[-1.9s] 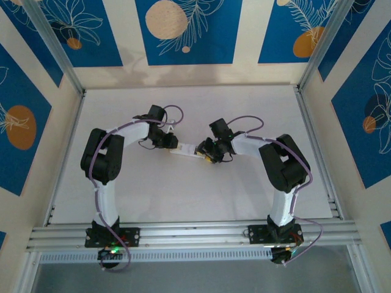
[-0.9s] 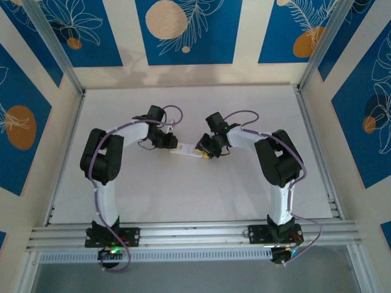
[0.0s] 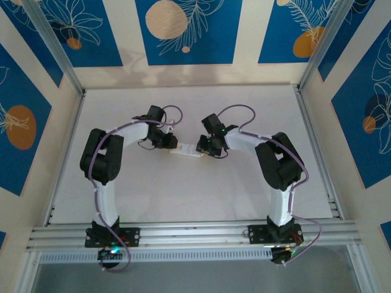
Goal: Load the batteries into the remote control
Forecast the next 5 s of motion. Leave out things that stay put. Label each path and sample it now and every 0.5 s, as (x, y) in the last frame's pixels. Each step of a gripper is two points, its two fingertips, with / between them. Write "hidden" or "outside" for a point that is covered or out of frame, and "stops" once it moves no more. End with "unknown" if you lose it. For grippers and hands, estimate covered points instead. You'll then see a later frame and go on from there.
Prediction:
white battery cover: (197, 151) (197, 151) (196, 150) (196, 149) (196, 148) (196, 147) (193, 140) (194, 143) (195, 146) stops
robot's right gripper: (199, 150)/(203, 152) (199, 151)/(202, 152) (199, 150)/(202, 151) (199, 149)/(201, 150) (199, 147)/(202, 148) (200, 147)/(202, 147) (195, 134)/(196, 134) (200, 141)/(201, 141) (200, 142)/(201, 143) stops

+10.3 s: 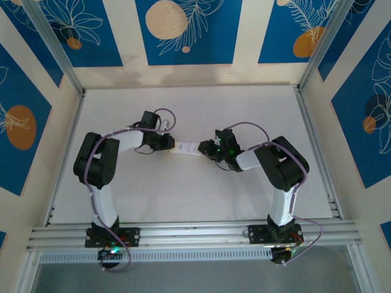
robot's left gripper: (173, 147)/(175, 146) (173, 146)/(175, 146) (173, 146)/(175, 146) (173, 146)/(175, 146) (173, 146)/(175, 146) (174, 146)/(176, 146) (172, 146)/(178, 145) (173, 146)/(178, 145) (163, 138)/(179, 137) (136, 146)/(155, 143) (140, 157)/(157, 151)
robot's right gripper: (198, 148)/(201, 149) (196, 147)/(202, 150) (202, 151)/(210, 155) (201, 146)/(207, 148) (199, 146)/(201, 146) (194, 146)/(196, 146) (203, 143)/(209, 144) (201, 151)/(203, 152) (191, 139)/(202, 134) (191, 155)/(201, 142) (193, 150)/(196, 146)

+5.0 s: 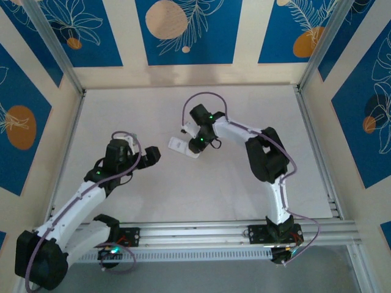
white remote control: (185, 148) (182, 145) (185, 143) (184, 143) (182, 144) (180, 142) (180, 146) (176, 151) (169, 156) (162, 159) (167, 157)
robot's left gripper: (139, 157)/(157, 151) (151, 148)/(165, 140) (145, 156)/(162, 150) (144, 159)/(161, 154) (144, 160)/(161, 154) (158, 152)/(170, 145) (167, 149)/(175, 145) (165, 145)/(173, 138) (167, 142)/(170, 140) (158, 146)/(161, 143) (147, 145)/(159, 134)
robot's right gripper: (193, 150)/(196, 146) (187, 153)/(191, 151) (189, 144)/(202, 135) (185, 153)/(195, 143) (186, 152)/(191, 147) (179, 155)/(186, 150) (181, 157)/(189, 153) (177, 161)/(185, 157) (171, 167)/(181, 159) (166, 166)/(174, 157) (170, 165)/(173, 162)

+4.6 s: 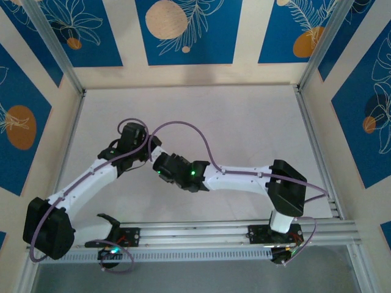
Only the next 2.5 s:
white remote control: (161, 159) (169, 157) (200, 162) (201, 163) stops
robot's left gripper: (157, 145)/(159, 143) (141, 140)/(157, 129) (140, 144)/(160, 149) (119, 147)/(143, 150) (115, 149)/(135, 150) (116, 139)/(137, 141)
robot's right gripper: (167, 164)/(172, 158) (176, 165)/(180, 162) (199, 170)/(202, 169) (213, 151)/(233, 153) (251, 142)/(271, 144) (249, 137)/(269, 138)

